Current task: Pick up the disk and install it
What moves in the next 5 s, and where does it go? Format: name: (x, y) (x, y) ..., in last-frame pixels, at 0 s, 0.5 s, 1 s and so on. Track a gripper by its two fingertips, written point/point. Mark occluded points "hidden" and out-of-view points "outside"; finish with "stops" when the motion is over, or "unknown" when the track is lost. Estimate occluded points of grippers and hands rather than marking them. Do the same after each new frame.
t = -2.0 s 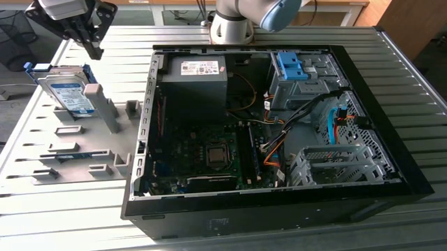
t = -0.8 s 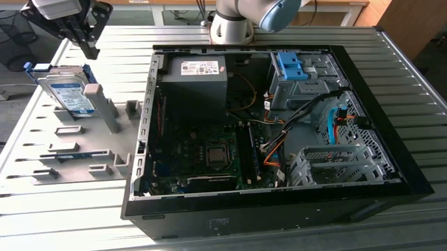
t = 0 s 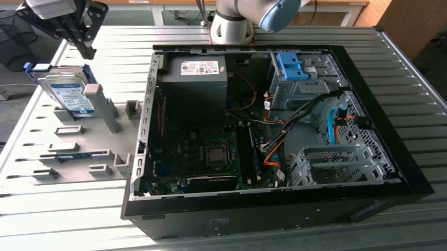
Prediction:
gripper: (94, 57)/(94, 57) (91, 57)/(90, 57) (87, 56)/(86, 56) (75, 55)/(74, 55) (65, 55)/(65, 55) (63, 55)/(63, 55) (63, 55)/(63, 55) (60, 55)/(59, 55) (53, 55)/(53, 55) (44, 55)/(44, 55) (38, 55)/(37, 55)

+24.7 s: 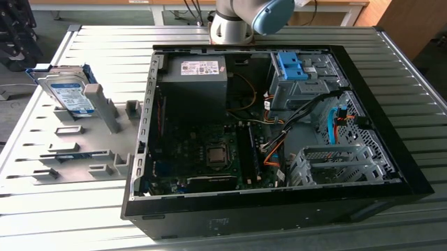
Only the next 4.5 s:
gripper: (40, 56)/(34, 68) (40, 56)/(34, 68) (40, 56)/(33, 68) (42, 55)/(33, 71) (43, 57)/(34, 73) (44, 58)/(36, 74) (46, 59)/(37, 75) stops

